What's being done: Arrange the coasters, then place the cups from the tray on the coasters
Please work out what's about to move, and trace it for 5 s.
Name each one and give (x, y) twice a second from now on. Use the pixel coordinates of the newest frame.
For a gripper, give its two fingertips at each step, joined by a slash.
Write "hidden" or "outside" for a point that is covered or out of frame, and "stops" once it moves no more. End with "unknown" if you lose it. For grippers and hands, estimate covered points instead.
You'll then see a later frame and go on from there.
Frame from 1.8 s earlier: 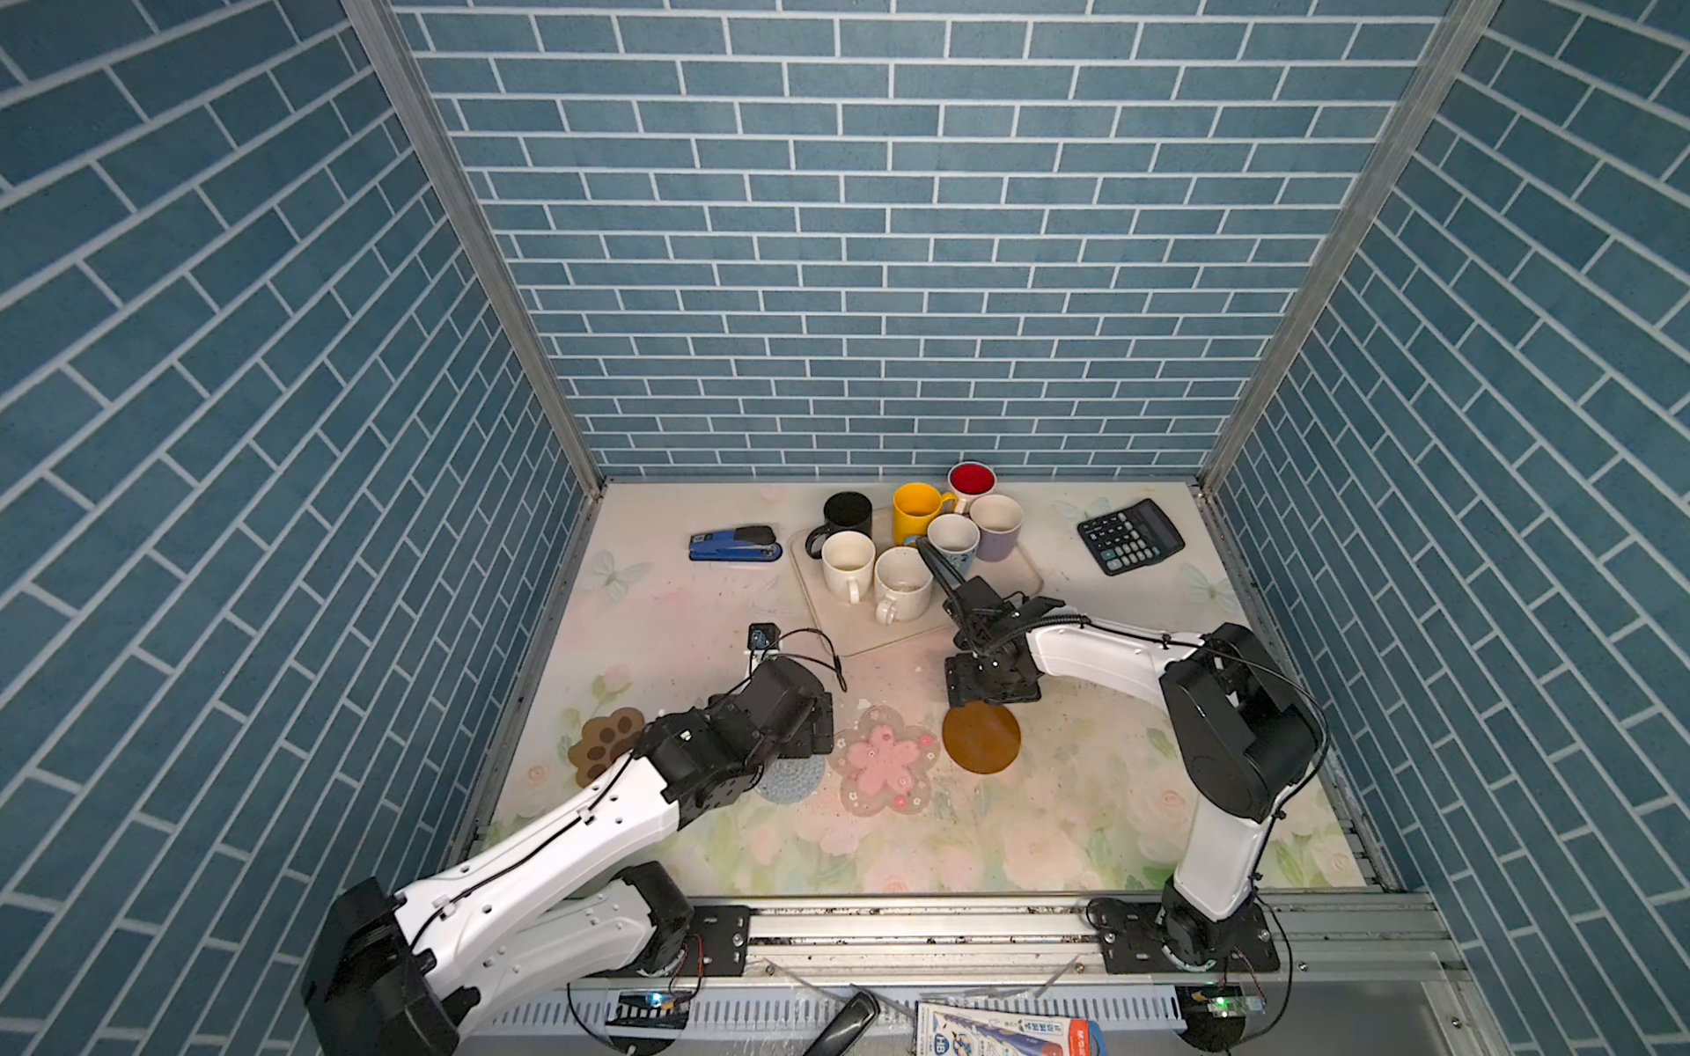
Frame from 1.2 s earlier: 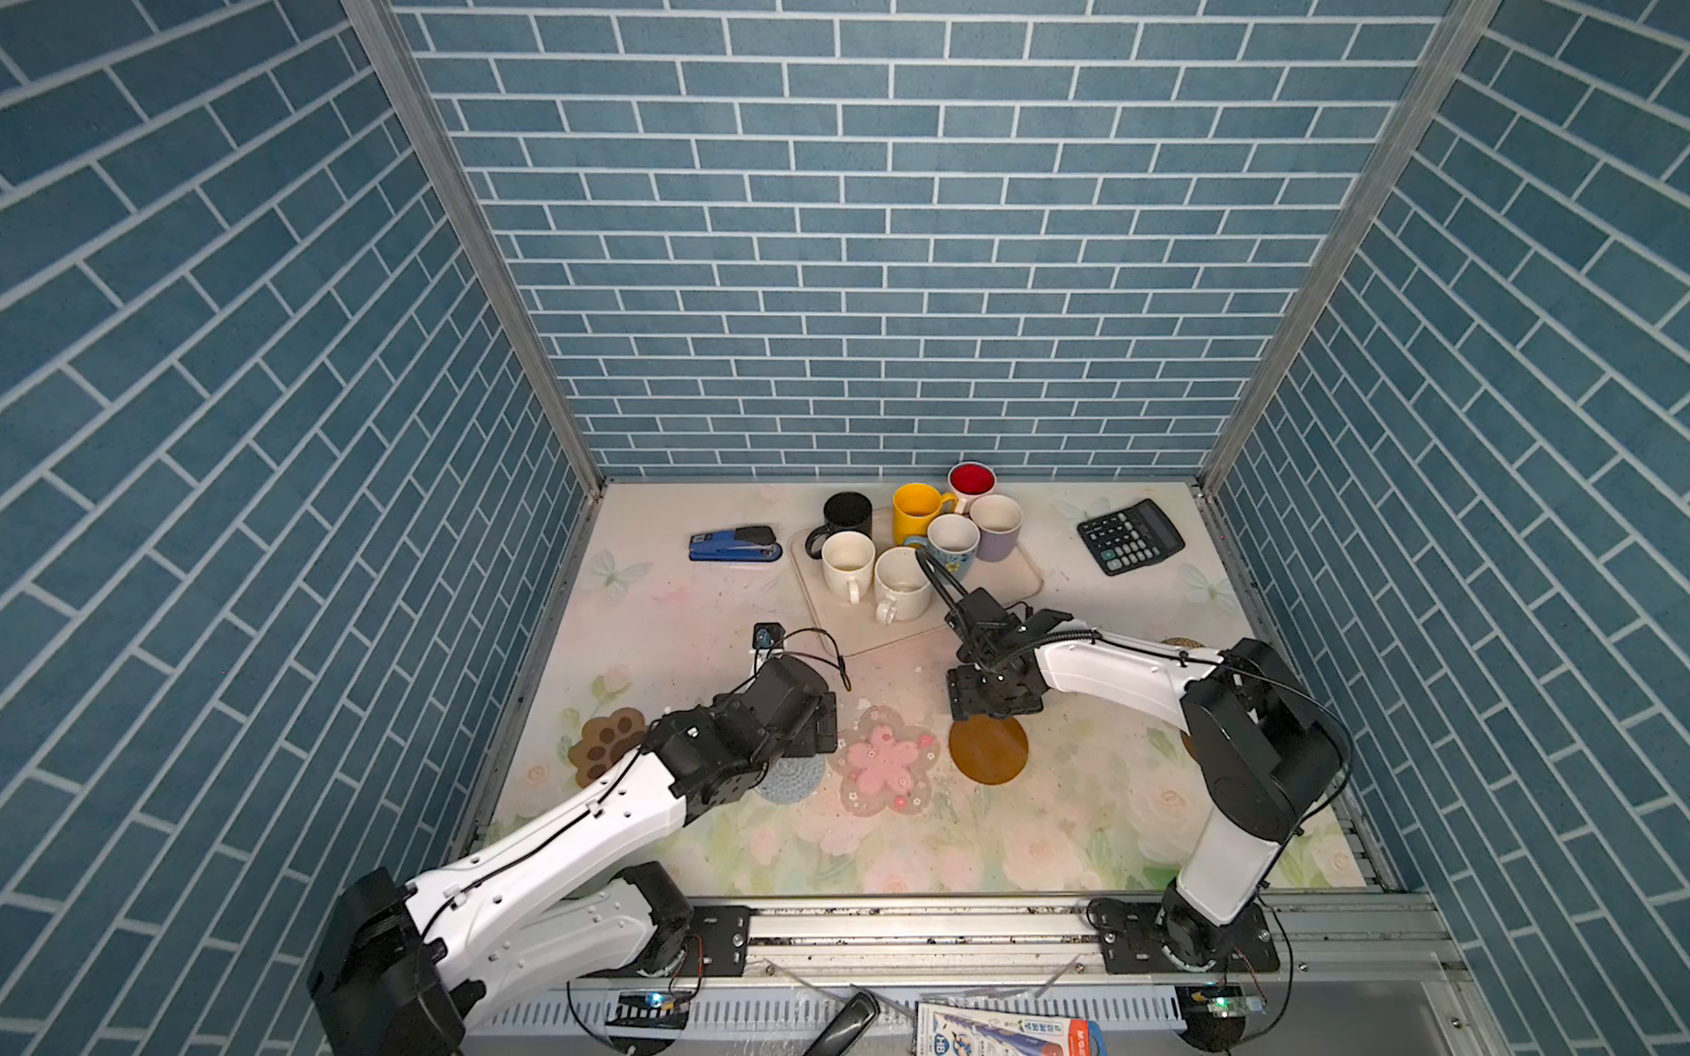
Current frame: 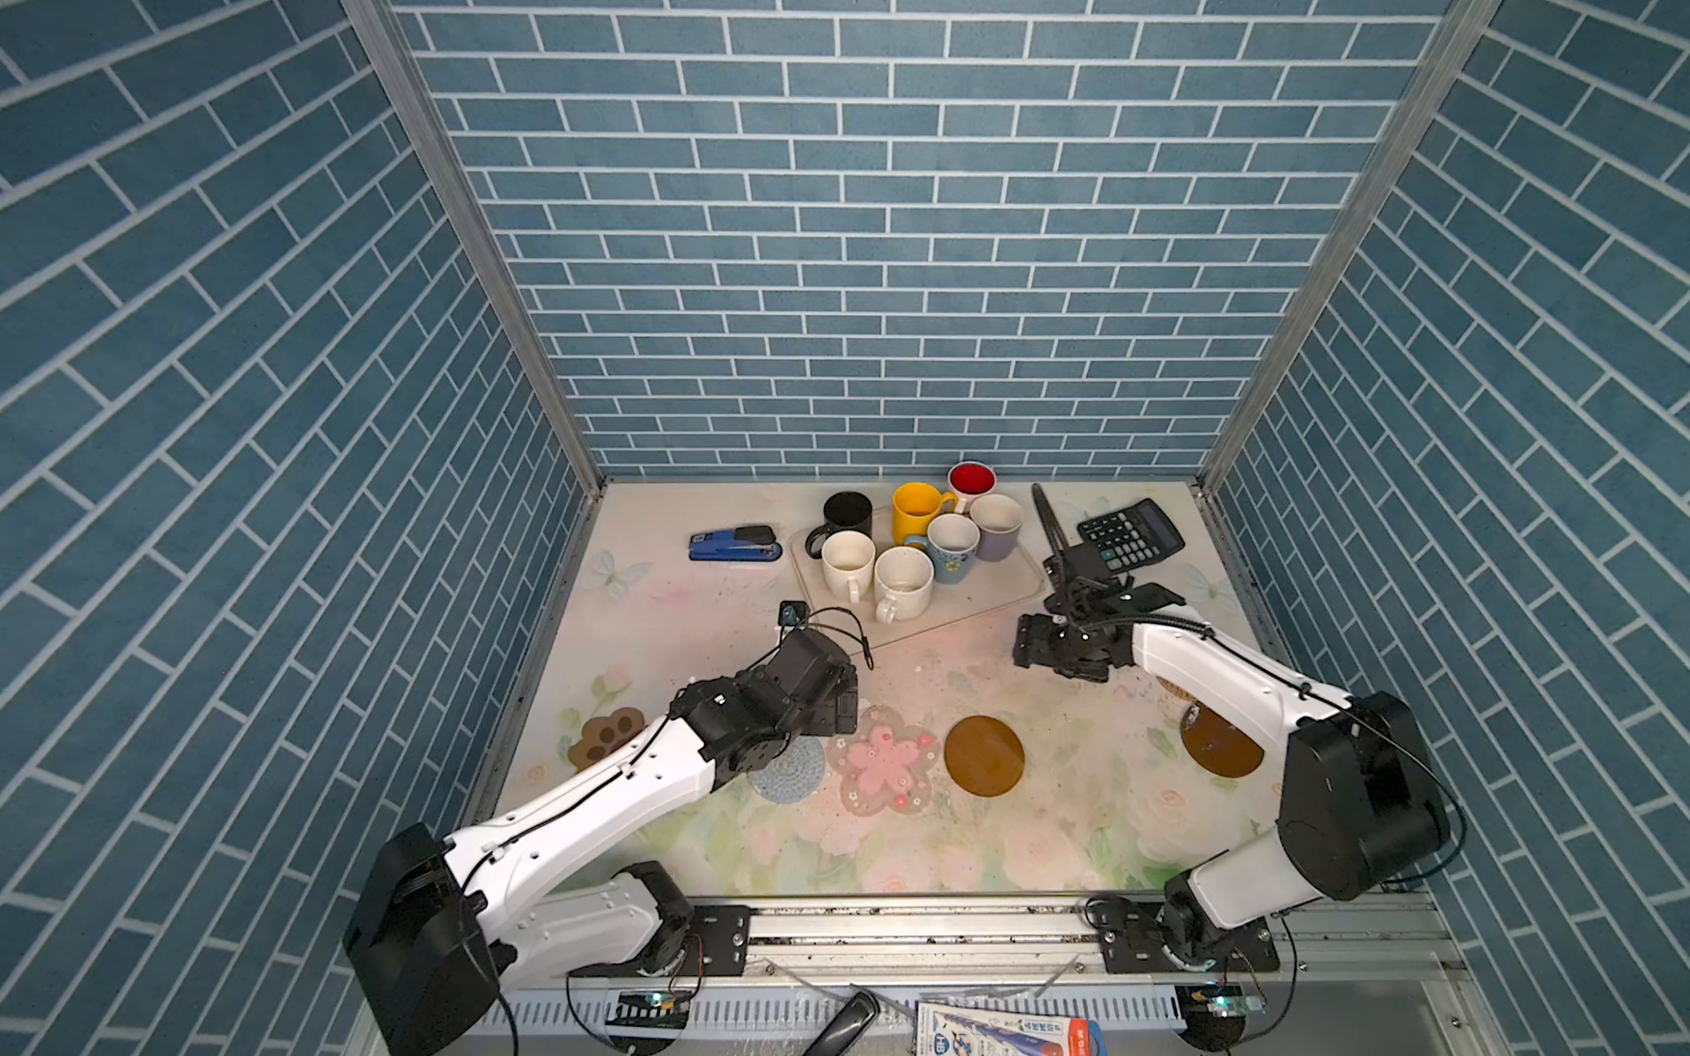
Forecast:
woven rattan coaster: (1188, 668) (1188, 668) (1187, 667) (1183, 666) (1172, 663) (1139, 675) (1101, 700) (1077, 723) (1061, 742) (1069, 753) (1070, 756)
robot's left gripper: (776, 688)/(847, 691) (803, 661)/(874, 666) (804, 655)/(876, 662) (797, 656)/(868, 662) (793, 655)/(864, 660) (782, 672)/(853, 676) (769, 694)/(841, 695) (762, 715)/(833, 712) stops
robot's right gripper: (1016, 654)/(1066, 665) (1125, 632)/(1155, 648) (1177, 641)/(1178, 642) (1186, 651)/(1186, 652) (1167, 646)/(1168, 646) (1131, 657)/(1132, 657) (1093, 682)/(1094, 682) (1063, 708)/(1064, 708) (1044, 729)/(1045, 729) (1048, 745)/(1049, 746) (1052, 735)/(1061, 736)

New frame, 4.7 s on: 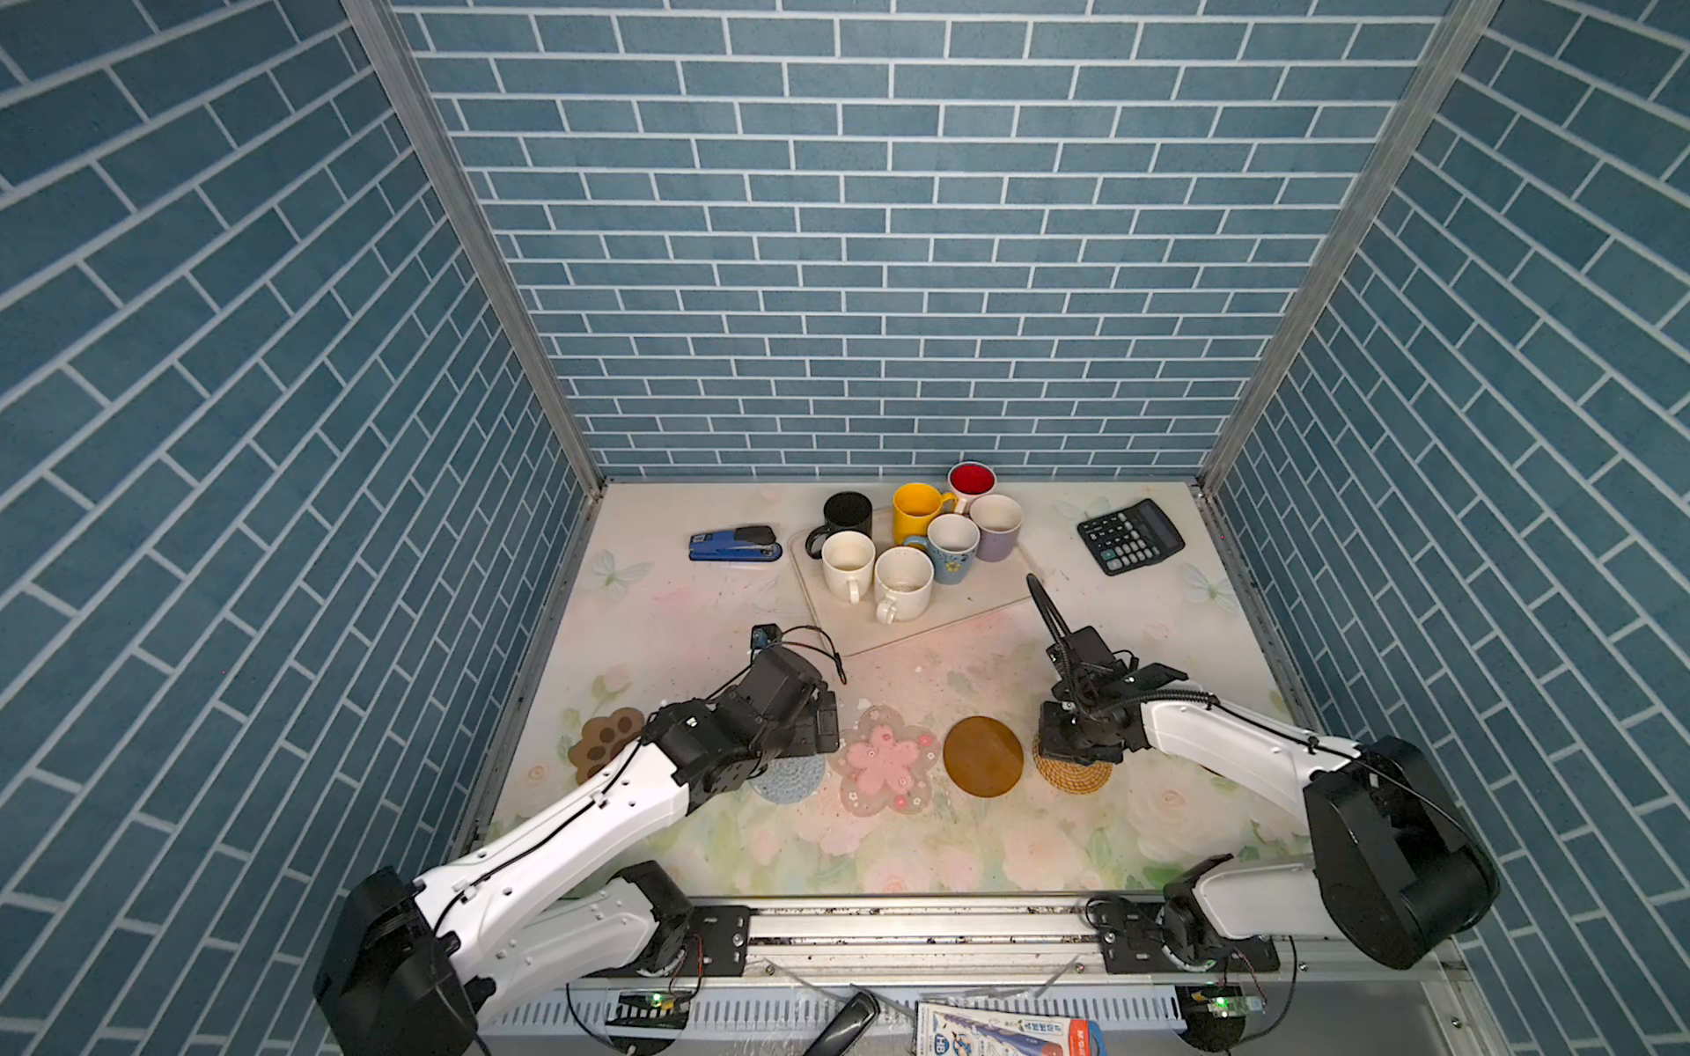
glossy dark brown coaster: hidden (1220, 737) (1220, 737) (1220, 737) (1220, 737) (1219, 739) (1216, 742) (1198, 738) (1180, 734) (1161, 733) (1152, 740)
robot's left gripper: (762, 718)/(832, 713) (765, 712)/(835, 709) (778, 696)/(849, 695) (798, 697)/(866, 698) (834, 692)/(902, 701) (842, 696)/(910, 707) (842, 696)/(910, 707) (841, 696)/(909, 707) (831, 703)/(899, 713) (821, 710)/(890, 719) (815, 709)/(884, 717)
robot's right gripper: (1052, 749)/(1054, 749) (1044, 688)/(1079, 694) (1120, 648)/(1175, 671) (1204, 650)/(1257, 688) (1229, 689)/(1274, 732) (1223, 697)/(1265, 741) (1221, 704)/(1261, 748) (1215, 703)/(1253, 746) (1182, 696)/(1221, 734) (1158, 694)/(1197, 727) (1150, 707)/(1189, 739)

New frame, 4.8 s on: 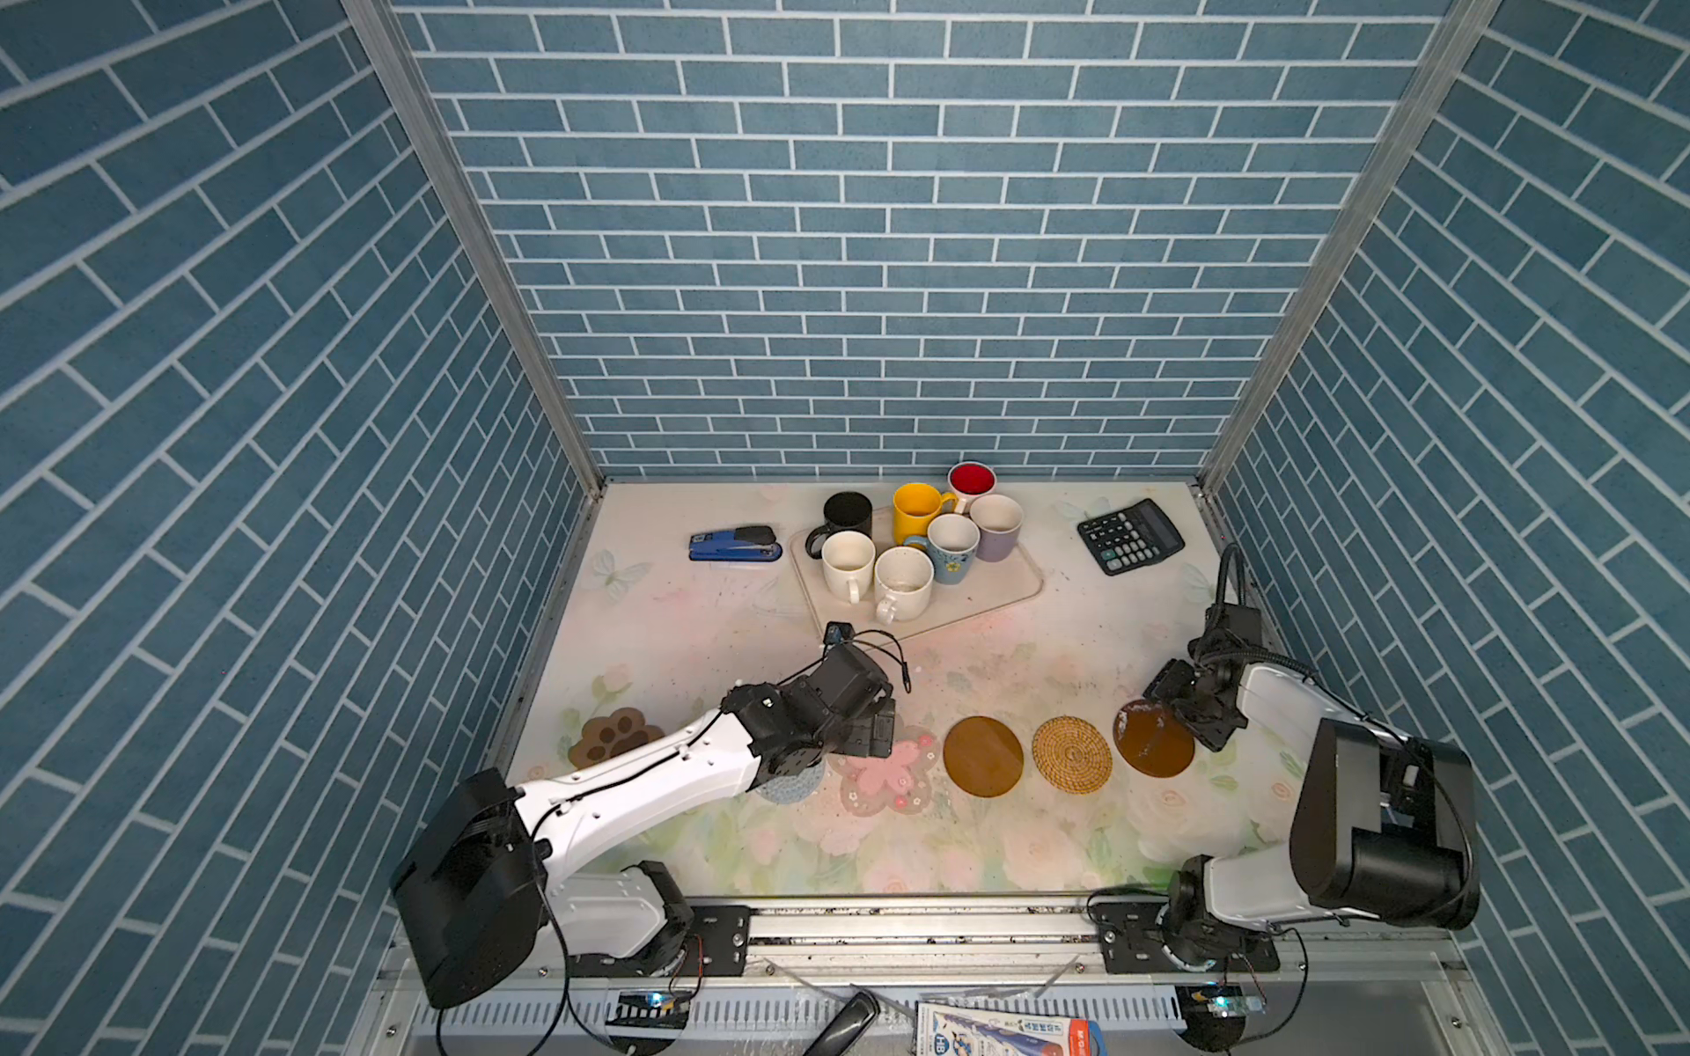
white mug with red interior: (969, 491) (969, 491) (969, 491) (969, 491) (969, 491) (969, 491) (985, 502) (1006, 523) stops
lavender mug: (993, 525) (993, 525) (993, 525) (993, 525) (993, 525) (993, 525) (1004, 541) (1015, 564) stops
light blue patterned mug: (951, 546) (951, 546) (951, 546) (951, 546) (951, 546) (951, 546) (955, 558) (960, 573) stops
yellow mug: (919, 512) (919, 512) (919, 512) (919, 512) (919, 512) (919, 512) (930, 517) (946, 529) stops
robot's left gripper: (819, 710)/(887, 719) (796, 697)/(866, 700) (747, 696)/(818, 689) (703, 695)/(778, 680) (689, 696)/(764, 679) (682, 702)/(757, 684) (679, 712)/(755, 692) (688, 720)/(761, 700) (690, 723)/(763, 704) (718, 687)/(789, 670) (731, 657)/(800, 642)
robot's right gripper: (1152, 698)/(1191, 730) (1148, 668)/(1178, 692) (1089, 570)/(1105, 579) (1043, 551)/(1056, 557) (1021, 556)/(1031, 560) (1027, 567)/(1029, 567) (1035, 586)/(1037, 587) (1042, 620)/(1043, 620) (1037, 633)/(1041, 634) (1045, 612)/(1069, 620) (1050, 551)/(1079, 564)

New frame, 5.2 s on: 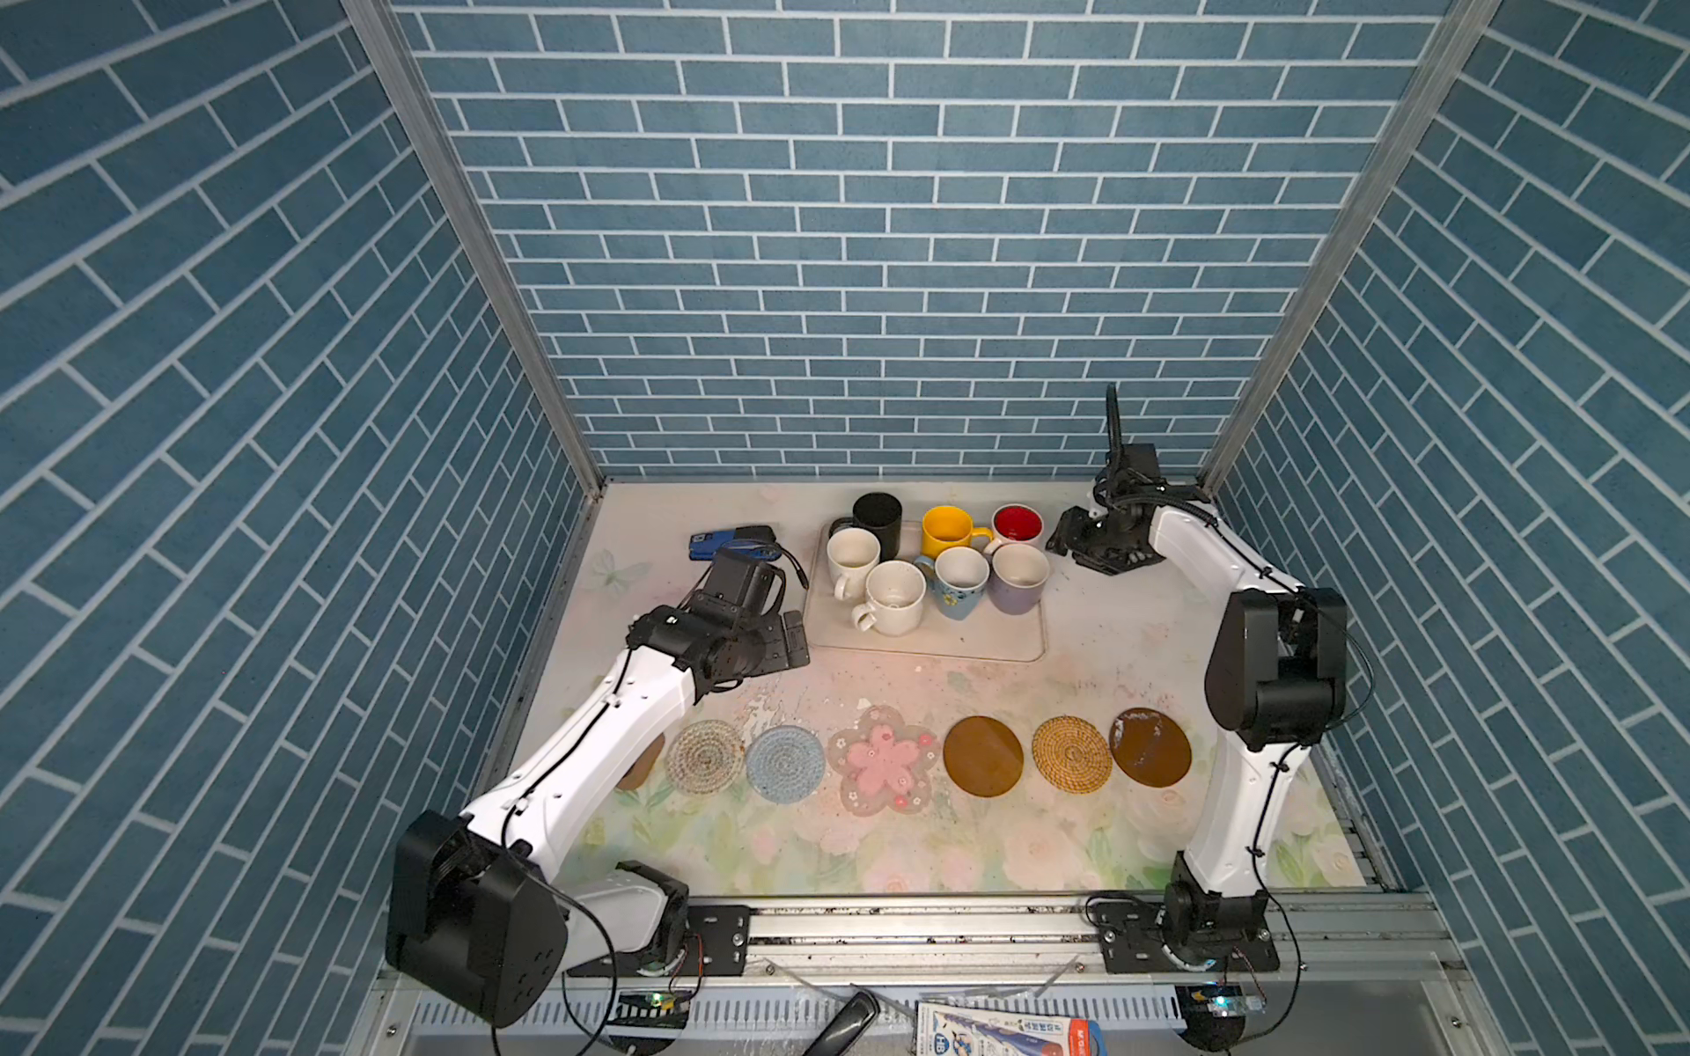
lavender mug: (1017, 576) (1017, 576) (1017, 579) (1017, 582) (1017, 591) (1019, 602) (1019, 615) stops
robot's right gripper: (1047, 547)/(1075, 559) (1026, 510)/(1050, 517) (984, 525)/(986, 525) (989, 537)/(990, 537) (991, 548)/(992, 548) (1002, 563)/(1003, 563) (1011, 573)/(1012, 573) (1010, 580)/(1020, 581) (996, 536)/(1027, 544) (992, 540)/(1022, 554) (997, 545)/(1016, 555)

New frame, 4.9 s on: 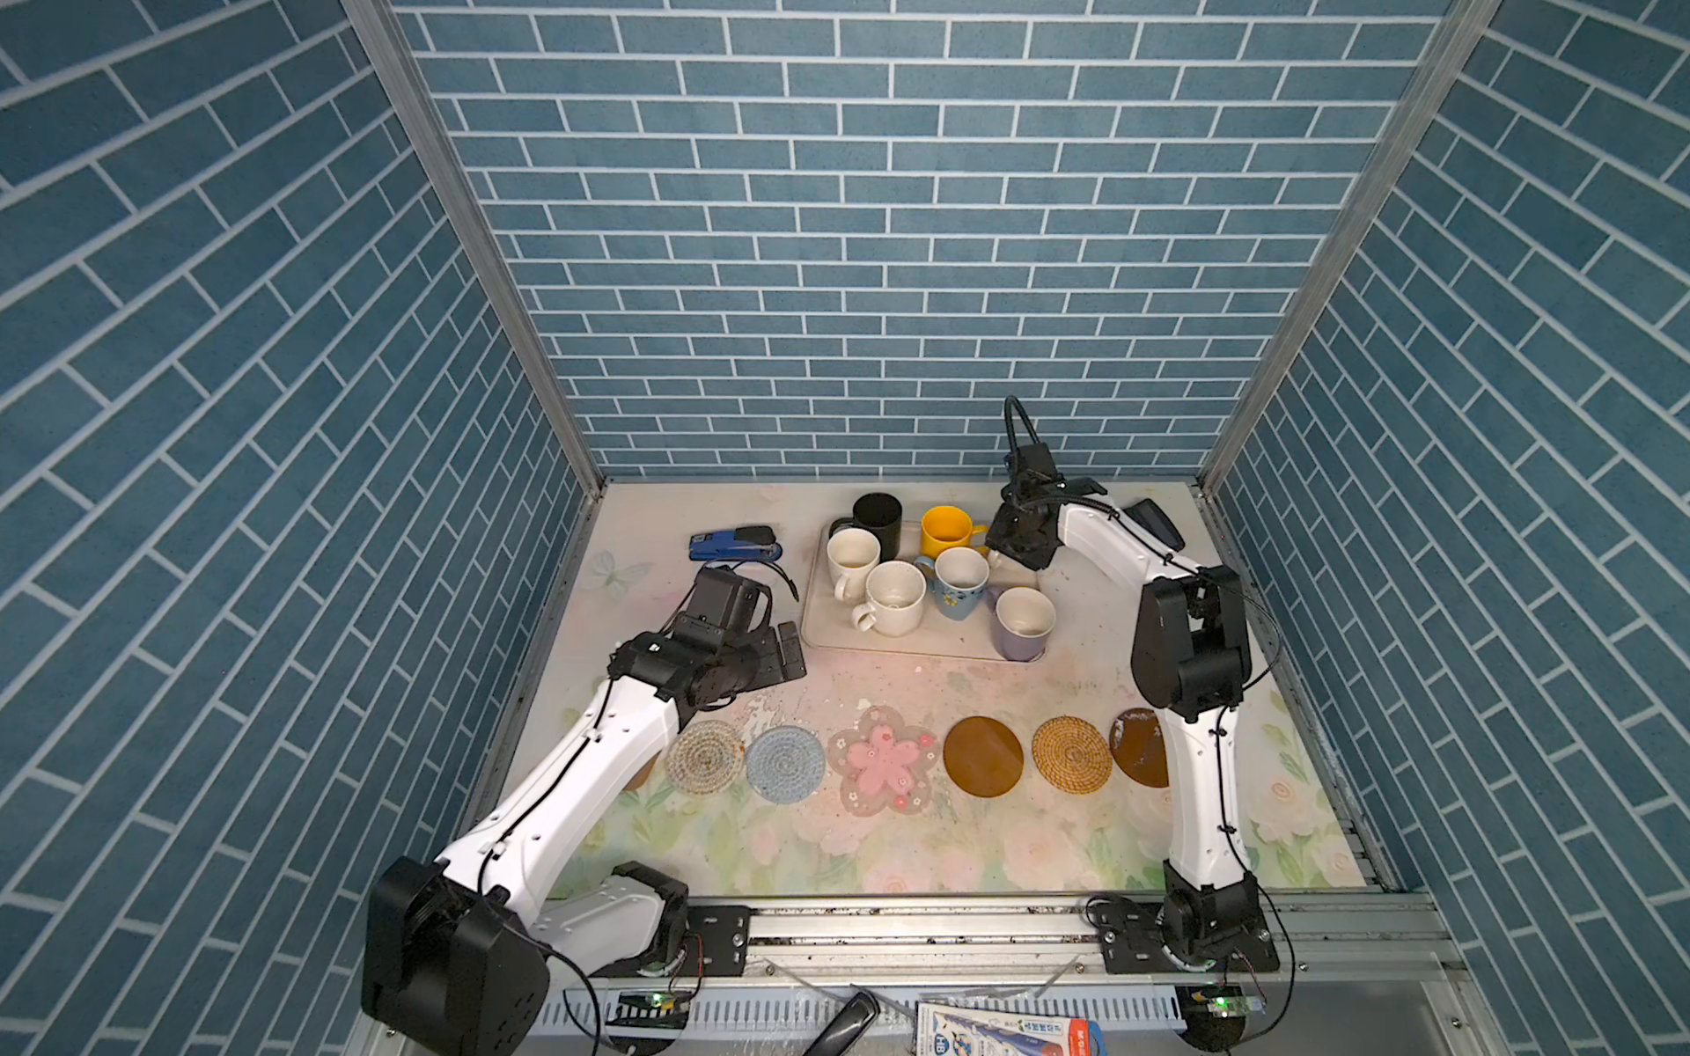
white mug with red interior: hidden (1017, 533) (1017, 532) (1017, 529) (1018, 519) (1024, 507) (1044, 511) (1082, 563) (1120, 631) (1135, 670) (1150, 708)
robot's left gripper: (732, 670)/(799, 651) (730, 669)/(797, 650) (723, 675)/(791, 656) (715, 678)/(785, 658) (714, 678)/(784, 659) (714, 678)/(783, 660) (721, 673)/(790, 654) (766, 664)/(834, 655) (806, 670)/(875, 669) (814, 681)/(883, 684) (809, 699)/(877, 703)
robot's right gripper: (995, 543)/(1019, 555) (1004, 550)/(1016, 556) (1007, 552)/(1020, 556) (1007, 554)/(1015, 556) (1009, 552)/(1017, 554) (1016, 527)/(1024, 529) (1039, 530)/(1048, 532) (1088, 591)/(1098, 593) (1116, 666)/(1126, 669) (1138, 722)/(1149, 726) (1147, 752)/(1157, 758)

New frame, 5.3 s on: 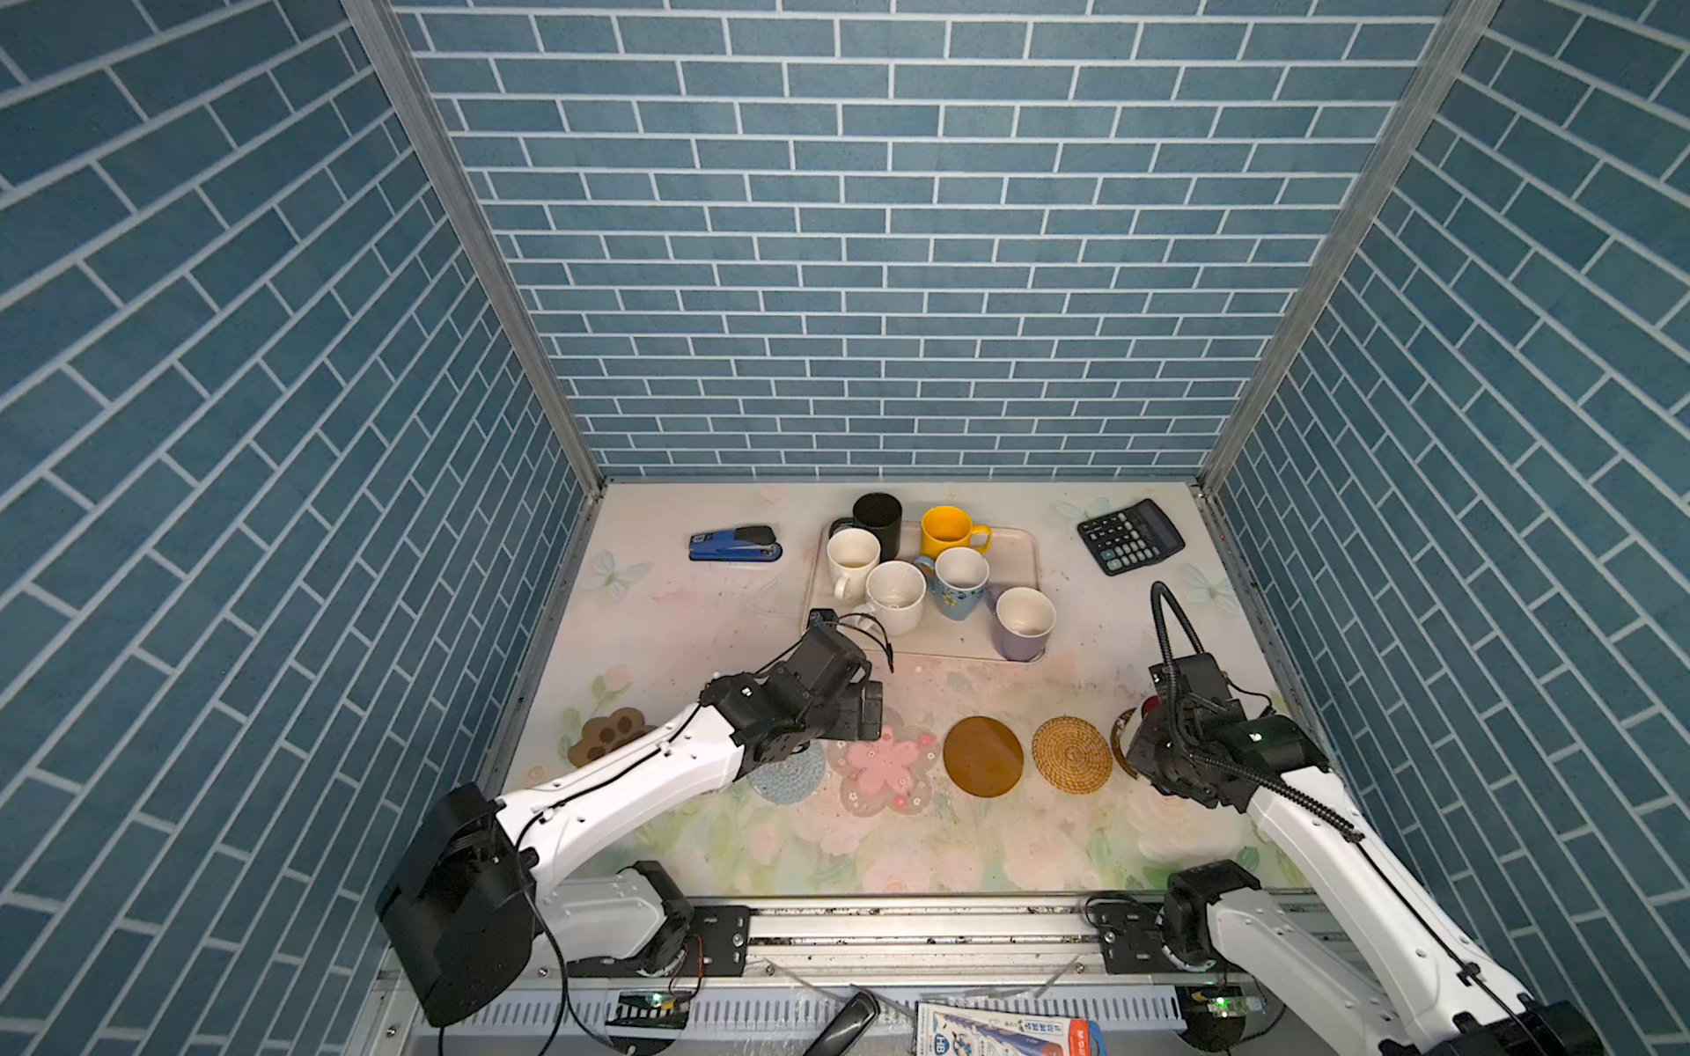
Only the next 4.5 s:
robot's left gripper: (811, 700)/(879, 704) (810, 702)/(877, 706) (809, 702)/(877, 706) (809, 702)/(876, 706) (806, 701)/(874, 706) (802, 704)/(870, 708) (799, 698)/(868, 702) (795, 690)/(865, 694) (776, 694)/(848, 696) (771, 694)/(843, 694)
robot's right gripper: (1148, 759)/(1158, 764) (1153, 754)/(1163, 760) (1163, 748)/(1173, 754) (1157, 742)/(1167, 748) (1154, 749)/(1164, 754) (1146, 746)/(1172, 763) (1144, 742)/(1177, 763) (1155, 702)/(1189, 723) (1111, 646)/(1145, 660) (1079, 595)/(1099, 602)

